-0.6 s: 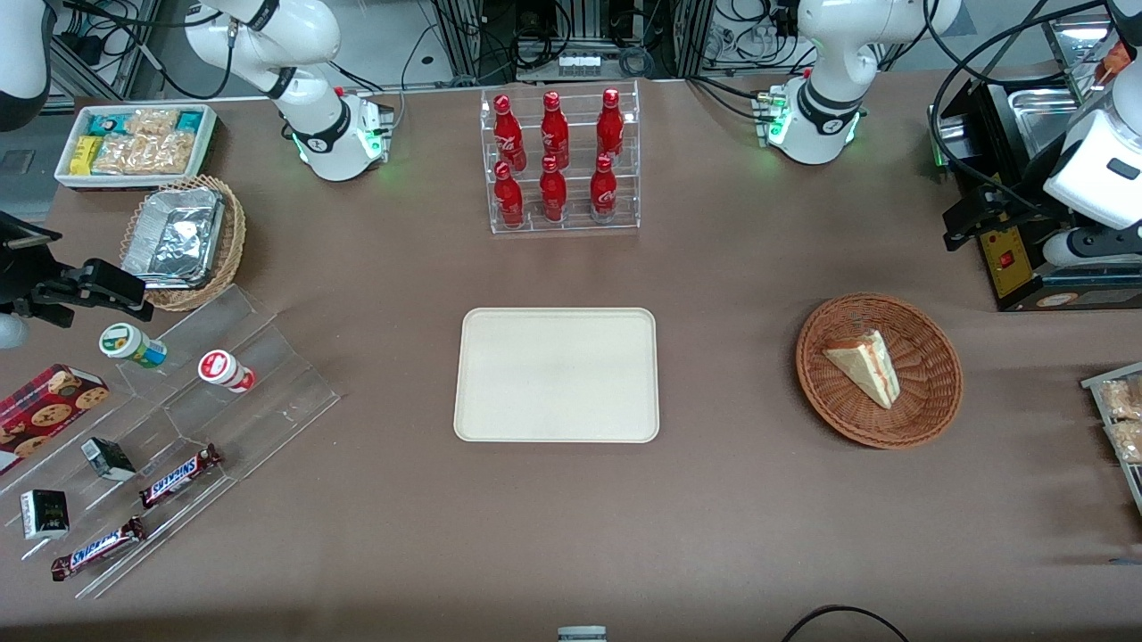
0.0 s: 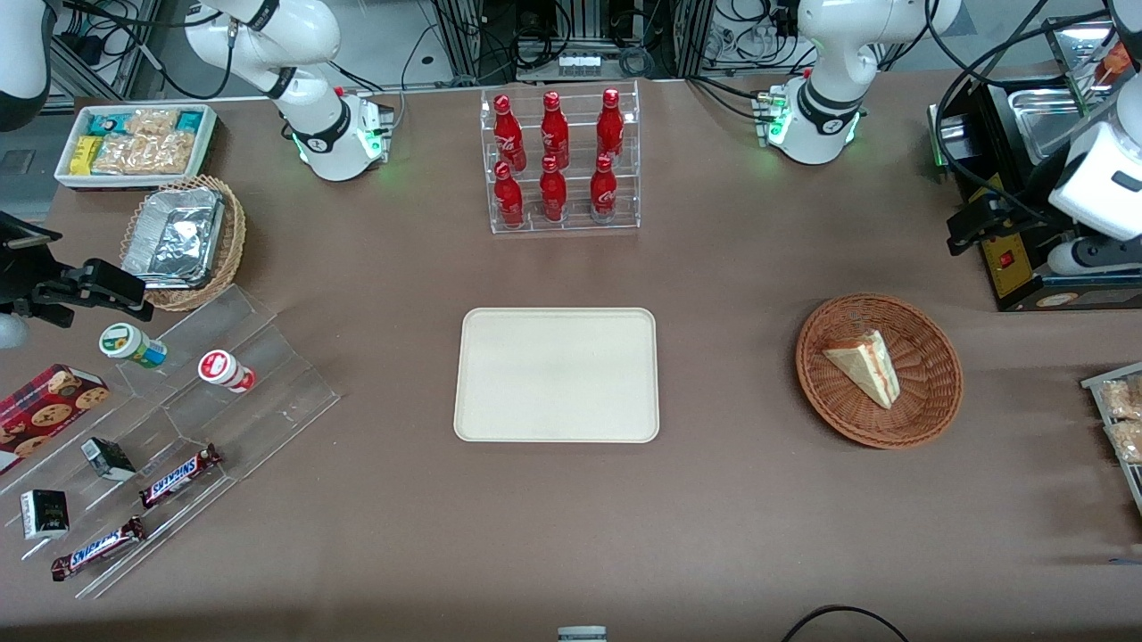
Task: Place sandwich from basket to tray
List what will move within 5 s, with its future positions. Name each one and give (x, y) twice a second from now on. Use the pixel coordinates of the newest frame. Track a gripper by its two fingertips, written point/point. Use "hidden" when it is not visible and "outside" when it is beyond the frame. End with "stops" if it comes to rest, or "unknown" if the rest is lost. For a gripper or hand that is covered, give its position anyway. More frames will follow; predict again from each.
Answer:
triangular sandwich: (865, 366) (865, 366) (865, 366) (865, 366) (865, 366) (855, 369) (836, 376) (817, 383) (713, 375) (635, 372) (616, 375)
gripper: (954, 249)/(1028, 239) (969, 297)/(1033, 278) (943, 351)/(991, 323) (891, 376)/(923, 341) (868, 386)/(896, 351) (856, 378)/(875, 355) (865, 375)/(876, 363) (820, 384)/(836, 376) (705, 371)/(724, 369) (634, 362)/(651, 362) (612, 373)/(630, 373)

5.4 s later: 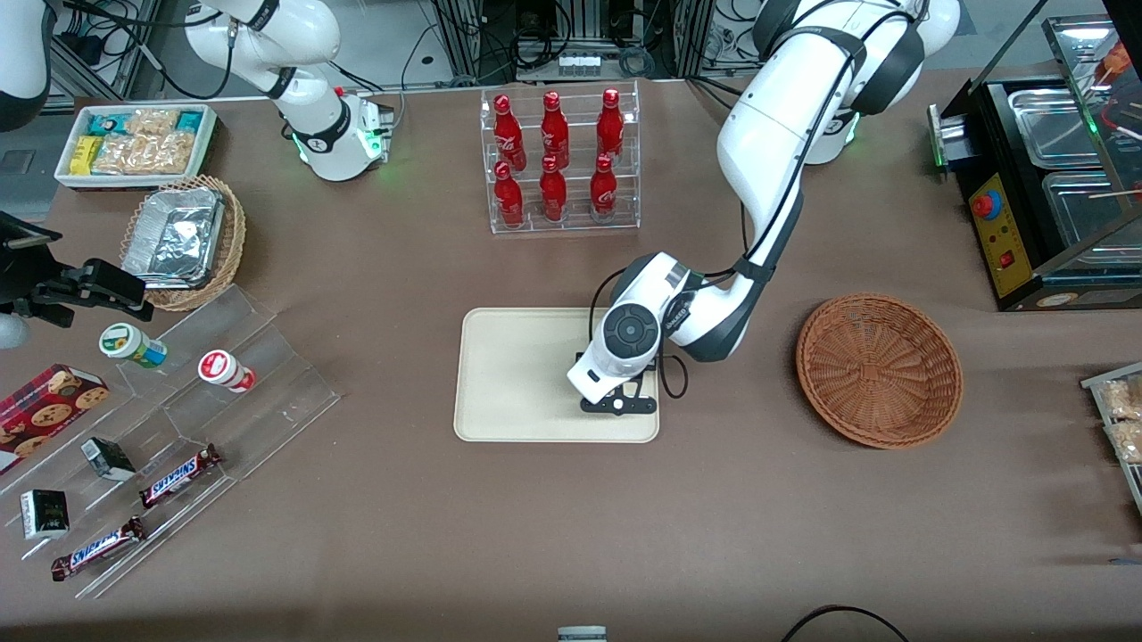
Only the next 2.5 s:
gripper: (602, 371)/(625, 371) (603, 383)/(653, 380) (734, 390)/(791, 372) (841, 373)/(900, 353) (905, 289)/(972, 275) (938, 256)/(1011, 251)

